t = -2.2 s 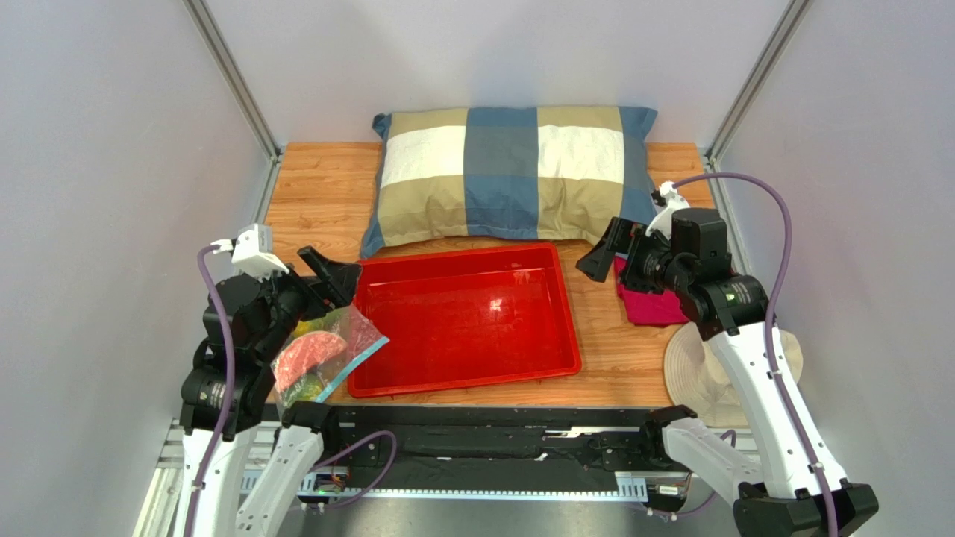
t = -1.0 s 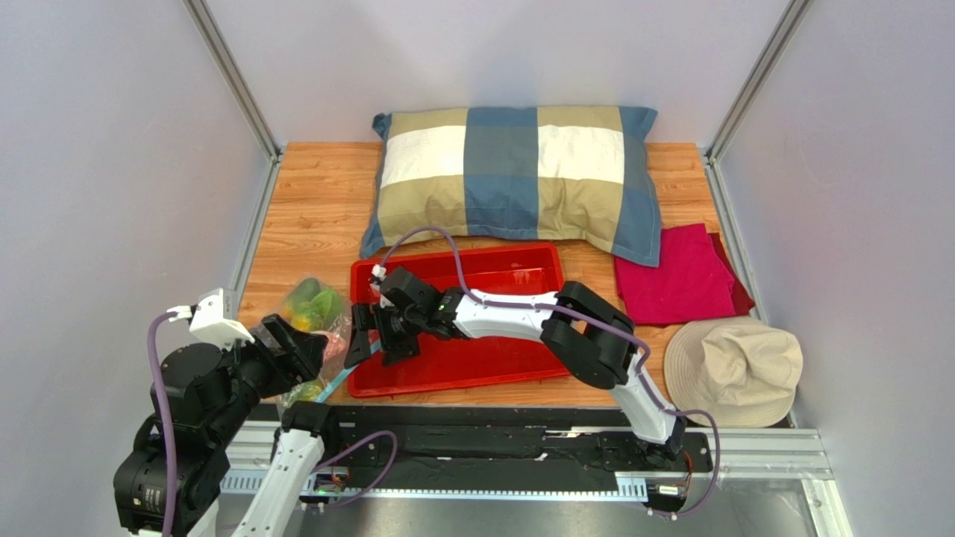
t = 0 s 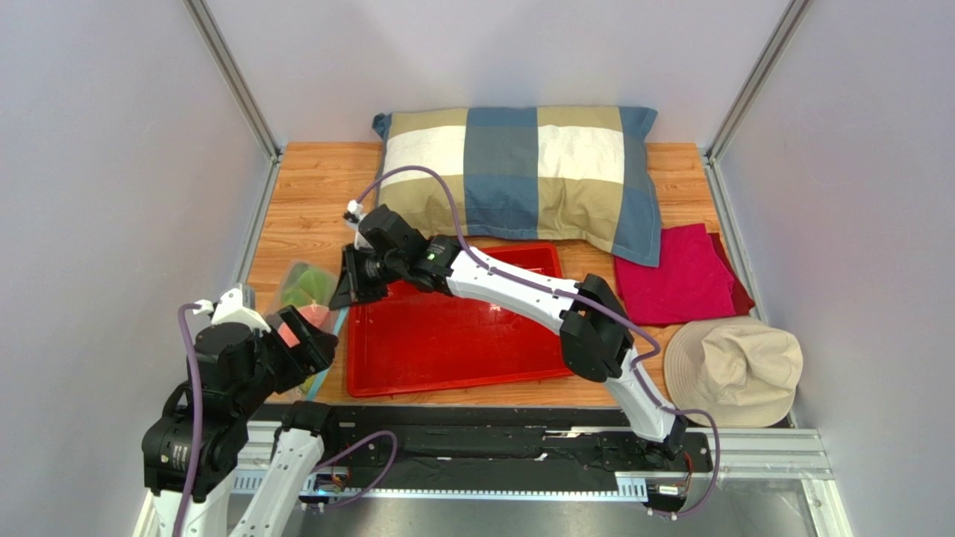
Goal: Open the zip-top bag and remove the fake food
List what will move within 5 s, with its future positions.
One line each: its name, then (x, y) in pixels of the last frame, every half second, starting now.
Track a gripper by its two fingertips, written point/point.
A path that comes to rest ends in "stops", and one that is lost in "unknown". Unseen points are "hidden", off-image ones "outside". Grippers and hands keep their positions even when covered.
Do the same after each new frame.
clear zip-top bag: (307, 325) (307, 313) (309, 309) (314, 307) (319, 312) (322, 310) (312, 323) (308, 330) stops
yellow fake lemon: hidden hidden (316, 331) (321, 324) (334, 314) (342, 309) (333, 320) (328, 322) (326, 319) (323, 319) (330, 314)
green fake lettuce: (307, 288) hidden hidden hidden hidden hidden hidden hidden (276, 344) stops
robot's left gripper: (298, 355)/(335, 336) (309, 334)/(350, 320) (310, 300)/(337, 294) (313, 288)/(313, 288) (302, 283)/(302, 283) (306, 275)/(306, 275) (296, 306)/(294, 285) (288, 301)/(318, 281) (301, 285)/(335, 279) (298, 291)/(312, 242) (304, 305)/(302, 263)
robot's right gripper: (333, 306)/(333, 306) (333, 260)/(333, 260) (328, 260)/(328, 260) (336, 248)/(360, 257) (382, 307)/(406, 292) (354, 335)/(373, 298) (349, 317)/(349, 317) (340, 310)/(339, 309) (341, 313)/(341, 312) (341, 309)/(341, 308) (344, 300)/(344, 299)

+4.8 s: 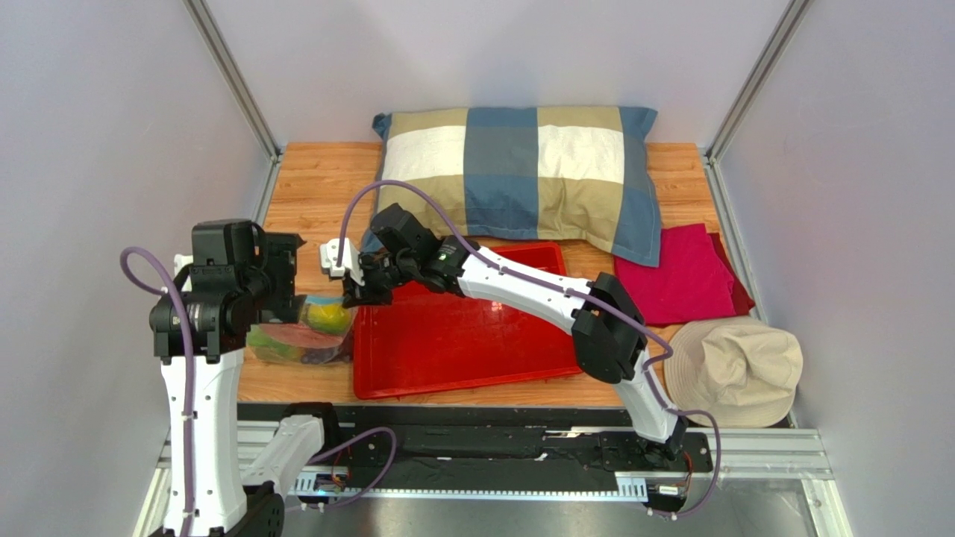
clear zip-top bag: (301, 331) (304, 328) (304, 330) (306, 340) (306, 354) (306, 351) stops
fake watermelon slice: (303, 336) (309, 334) (307, 333) (312, 347) (315, 357) (315, 355) (308, 356) (306, 355) (307, 356) (303, 348) (306, 348)
green fake lettuce: (270, 343) (276, 348) (276, 348) (277, 366) (278, 387) (278, 381) stops
robot's left gripper: (301, 293)/(300, 244) (308, 315)/(309, 279) (304, 298)/(304, 298) (304, 316)/(304, 316) (306, 311)/(306, 311) (307, 311)/(307, 311) (303, 315)/(312, 302) (323, 285)/(349, 278) (314, 305)/(342, 300) (297, 289)/(330, 285) (306, 280)/(334, 281)
robot's right gripper: (344, 304)/(344, 303) (344, 297)/(344, 296) (344, 302)/(342, 280) (368, 305)/(370, 281) (360, 318)/(360, 300) (358, 312)/(358, 306) (342, 302)/(342, 302) (343, 300)/(343, 300) (343, 301)/(343, 301) (333, 291)/(333, 291) (330, 285)/(330, 285)

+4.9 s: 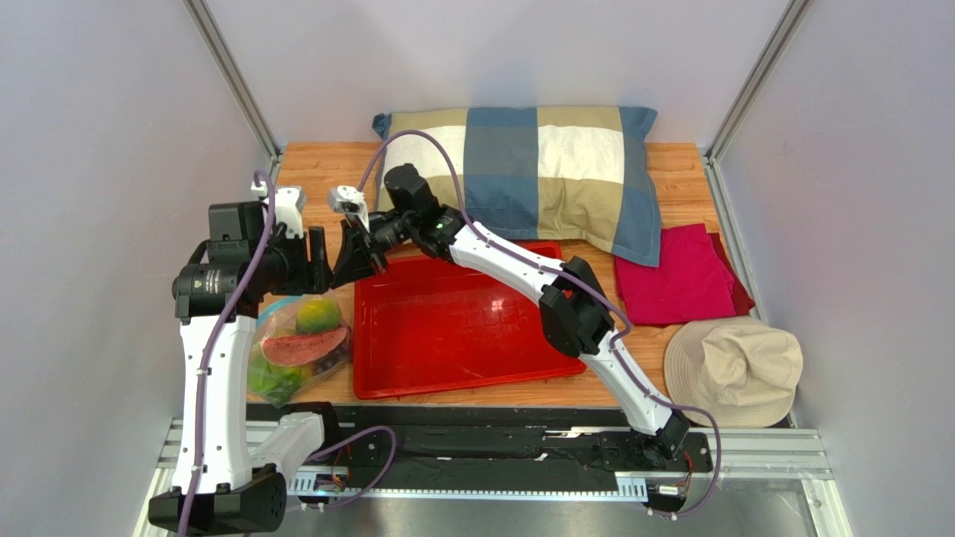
clear zip-top bag: (300, 346) (301, 346) (302, 346) (303, 348) (303, 348) (301, 348) (304, 333) (309, 310) (306, 320) stops
yellow fake lemon: (318, 316) (321, 315) (323, 316) (324, 319) (322, 321) (321, 318) (317, 296) (325, 277) (329, 289) stops
fake watermelon slice: (304, 348) (315, 349) (314, 350) (313, 352) (312, 353) (313, 352) (318, 332) (324, 307) (325, 320) stops
green fake lettuce: (273, 379) (276, 383) (276, 382) (276, 380) (275, 380) (276, 382) (292, 375) (291, 349) (287, 353) stops
robot's left gripper: (300, 277)/(332, 277) (317, 290)/(317, 290) (318, 291)/(318, 291) (320, 291)/(320, 291) (322, 279)/(332, 279) (327, 280)/(327, 280) (308, 296)/(308, 296) (298, 310)/(304, 308) (302, 249)/(324, 249) (321, 271)/(339, 272) (325, 273)/(335, 274)
robot's right gripper: (330, 285)/(330, 285) (332, 283)/(331, 282) (336, 293)/(331, 283) (330, 287)/(330, 287) (329, 288)/(329, 288) (327, 285)/(327, 285) (317, 258)/(317, 258) (331, 236)/(331, 236) (336, 257)/(336, 257) stops

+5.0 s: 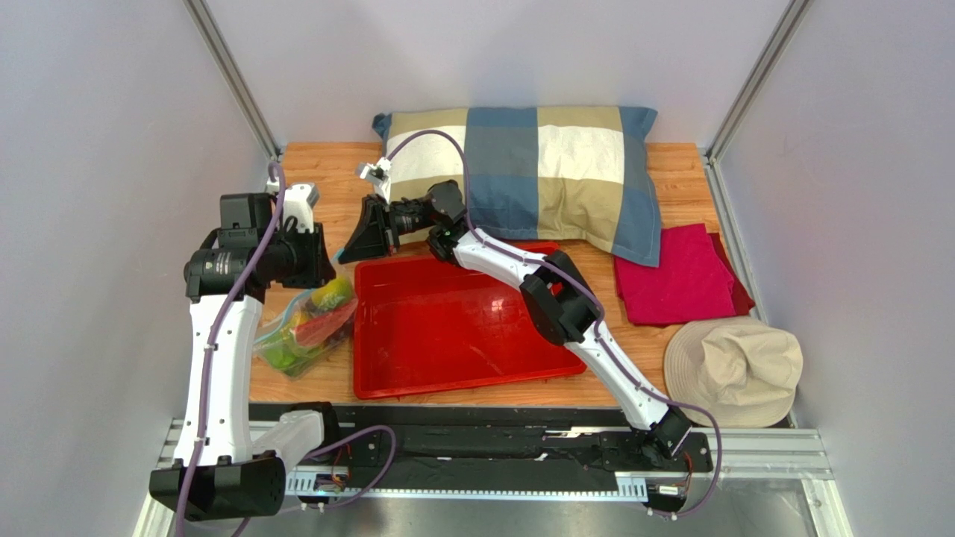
clear zip-top bag: (307, 324) (307, 322) (324, 324) (327, 314) (327, 312) (329, 313) (330, 313) (329, 316) stops
yellow fake lemon: (331, 294) (330, 292) (330, 285) (328, 274) (330, 276) (331, 280) stops
fake watermelon slice: (325, 324) (325, 324) (339, 313) (340, 304) (340, 304) hidden hidden hidden hidden hidden (342, 313)
green fake lettuce: (284, 354) (284, 354) (314, 374) (323, 368) (332, 367) (335, 368) (336, 368) (333, 368) (330, 368) stops
robot's left gripper: (326, 274)/(334, 274) (319, 276)/(319, 276) (311, 313)/(311, 313) (312, 322)/(312, 322) (328, 337)/(328, 337) (341, 352)/(341, 352) (343, 352)/(343, 352) (338, 355)/(348, 350) (330, 313)/(343, 303) (338, 309)/(340, 308) (297, 301)/(297, 301)
robot's right gripper: (338, 260)/(338, 260) (334, 254)/(334, 254) (330, 240)/(330, 240) (325, 228)/(325, 228) (327, 235)/(332, 234) (359, 233)/(376, 235) (336, 298)/(357, 294) (350, 299)/(350, 299) stops

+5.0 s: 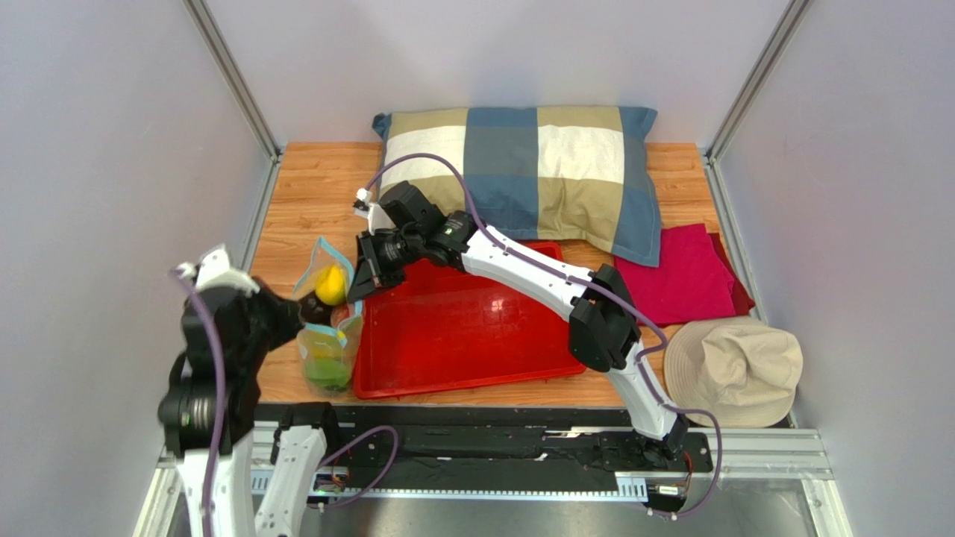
yellow fake lemon: (331, 285) (326, 308) (327, 307) (343, 283) (347, 298) (349, 302) (349, 306) (348, 304) (359, 306) (467, 312) (475, 333)
fake watermelon slice: (342, 312) (345, 328) (346, 328) (353, 309) (358, 316) (363, 319) (365, 325) (365, 325) (355, 322) stops
green fake lettuce: (327, 371) (328, 398) (328, 398) (324, 356) (318, 372) (321, 375) stops
robot's left gripper: (297, 301)/(297, 301) (298, 316)/(317, 305) (308, 301)/(309, 301) (313, 276)/(313, 276) (322, 284)/(322, 284) (327, 283)/(327, 283) (335, 282)/(335, 282) (339, 282)/(339, 282) (320, 284)/(320, 284) (317, 283)/(317, 283) (328, 282)/(328, 282)
robot's right gripper: (350, 301)/(350, 301) (358, 306)/(358, 306) (360, 307)/(360, 307) (361, 292)/(377, 285) (359, 276)/(371, 267) (347, 307)/(365, 297) (337, 302)/(365, 294) (334, 304)/(359, 299) (354, 309)/(376, 300) (457, 315)/(479, 308) (448, 315)/(482, 300)

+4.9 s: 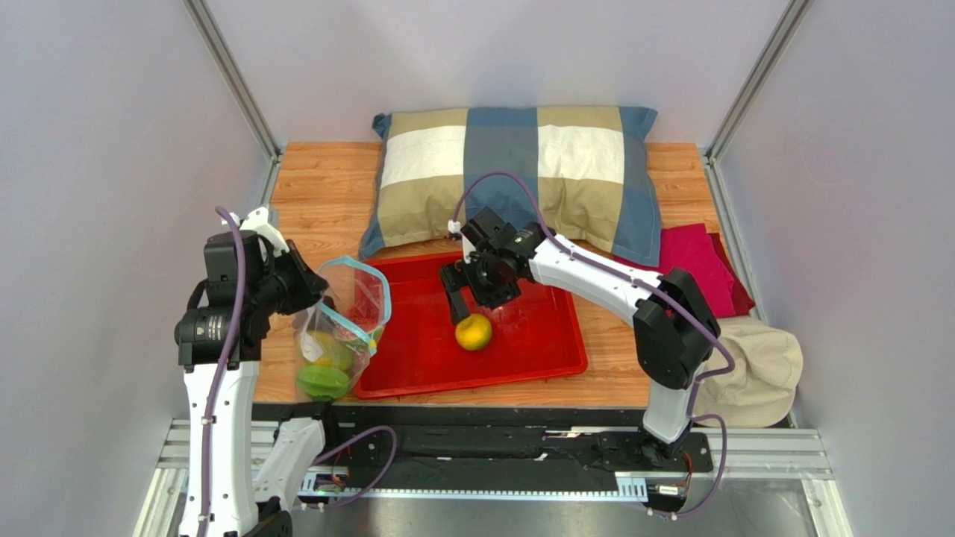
clear zip-top bag: (339, 328) (342, 328) (342, 333) (342, 336) (334, 344) (321, 344) (323, 322) (329, 326) stops
yellow fake lemon: (473, 331) (489, 343) (489, 343) (489, 343) (489, 343) (489, 343) (489, 343) (489, 343) (489, 343) (496, 349) (497, 351)
fake watermelon slice: (357, 319) (361, 319) (361, 324) (361, 327) (353, 342) (337, 346) (343, 311) (350, 309) (409, 338) (446, 317) (452, 316)
green fake lettuce: (322, 382) (324, 379) (324, 379) (322, 380) (309, 382) (292, 377) (302, 353) (310, 352) (299, 365) stops
robot's left gripper: (326, 282)/(326, 282) (334, 284)/(334, 284) (333, 284)/(333, 284) (326, 285)/(326, 285) (331, 288)/(331, 288) (329, 293)/(329, 293) (326, 306)/(326, 306) (319, 316)/(319, 316) (308, 296)/(308, 296) (324, 292)/(324, 292) (327, 292)/(327, 292)
robot's right gripper: (453, 323)/(488, 309) (371, 299)/(386, 278) (356, 342)/(371, 323) (358, 345)/(383, 323) (351, 360)/(369, 352) (341, 359)/(341, 359) (337, 314)/(337, 314) (362, 315)/(363, 315) (425, 354)/(425, 354) (469, 314)/(476, 314) (426, 299)/(445, 290)

